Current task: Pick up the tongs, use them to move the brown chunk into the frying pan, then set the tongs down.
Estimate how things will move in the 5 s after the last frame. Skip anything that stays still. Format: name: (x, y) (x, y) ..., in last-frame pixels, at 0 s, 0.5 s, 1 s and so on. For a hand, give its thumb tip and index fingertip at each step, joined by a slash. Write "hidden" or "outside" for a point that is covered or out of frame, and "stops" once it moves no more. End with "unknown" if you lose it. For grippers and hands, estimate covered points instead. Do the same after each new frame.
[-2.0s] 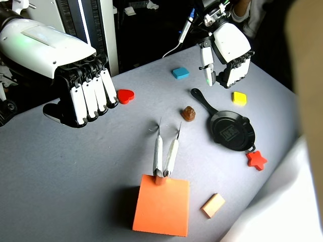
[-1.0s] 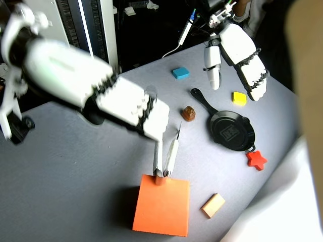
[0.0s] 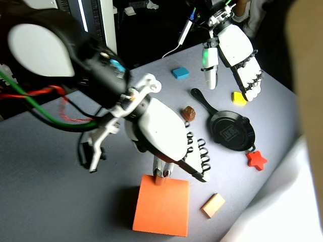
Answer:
white-handled metal tongs: (166, 154) (166, 154) (166, 154) (166, 154) (166, 154) (168, 142) (170, 131) (172, 119) (178, 105) (180, 97) (175, 102)
left robot hand: (146, 150)/(205, 169) (146, 154)/(203, 172) (148, 158)/(203, 175) (148, 160)/(202, 175) (150, 162)/(202, 175) (155, 150)/(199, 164) (160, 139)/(195, 152) (165, 127)/(191, 140) (166, 111)/(190, 128) (171, 103)/(193, 118) (167, 107)/(188, 123)
right robot hand: (212, 88)/(249, 100) (213, 89)/(251, 101) (213, 88)/(251, 100) (212, 88)/(250, 100) (213, 87)/(252, 98) (216, 86)/(254, 95) (219, 85)/(257, 92) (222, 84)/(259, 90) (228, 74)/(262, 73) (227, 70)/(258, 68) (224, 70)/(255, 68)

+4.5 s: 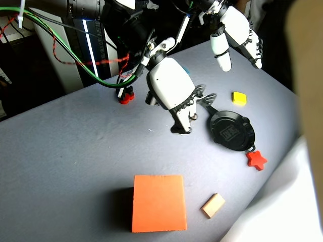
white-handled metal tongs: (180, 97) (175, 102) (171, 107) (170, 109) (168, 111) (167, 114) (166, 116) (169, 113) (173, 108) (182, 111) (199, 125)
brown chunk: (188, 113) (188, 113) (188, 113) (188, 113) (188, 113) (188, 112) (187, 111) (193, 109) (201, 107) (210, 110) (221, 120)
left robot hand: (171, 103)/(193, 118) (167, 107)/(188, 123) (163, 111)/(183, 127) (161, 112)/(181, 129) (159, 114)/(179, 131) (158, 115)/(178, 134) (158, 116)/(172, 135) (159, 113)/(172, 131) (161, 108)/(172, 126) (171, 110)/(182, 128) (191, 124)/(204, 141)
right robot hand: (227, 70)/(258, 68) (224, 70)/(255, 68) (222, 71)/(253, 69) stops

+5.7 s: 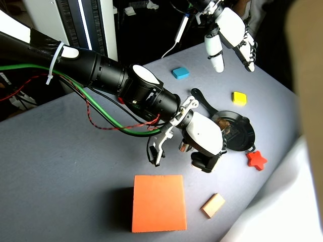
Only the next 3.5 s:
white-handled metal tongs: (206, 135) (210, 129) (181, 109) (169, 128) (153, 134) (155, 139) (146, 132) (146, 132)
left robot hand: (199, 133)/(217, 152) (202, 127)/(228, 148) (174, 111)/(200, 123) (159, 129)/(186, 143) (137, 139)/(166, 148) (141, 134)/(173, 144) (136, 126)/(173, 138) (122, 112)/(148, 115)
right robot hand: (220, 71)/(251, 71) (220, 71)/(251, 71) (212, 81)/(245, 87) (198, 91)/(233, 106) (198, 91)/(232, 107) (198, 92)/(232, 107) (202, 91)/(238, 105) (204, 90)/(223, 102)

